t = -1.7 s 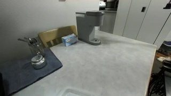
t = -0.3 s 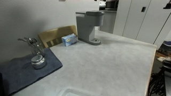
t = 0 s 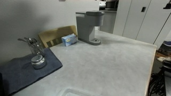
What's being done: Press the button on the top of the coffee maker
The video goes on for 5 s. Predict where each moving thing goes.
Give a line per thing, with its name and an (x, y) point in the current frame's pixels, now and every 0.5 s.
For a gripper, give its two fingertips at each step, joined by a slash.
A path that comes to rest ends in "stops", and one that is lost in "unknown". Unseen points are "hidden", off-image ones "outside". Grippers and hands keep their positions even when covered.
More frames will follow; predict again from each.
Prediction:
black robot gripper: outside outside (98, 3)/(99, 3) (99, 7)/(100, 7) (99, 9)/(101, 9) (99, 10)/(100, 10) (98, 11)/(100, 11) (98, 11)/(100, 11) (99, 11)/(100, 11) outside outside

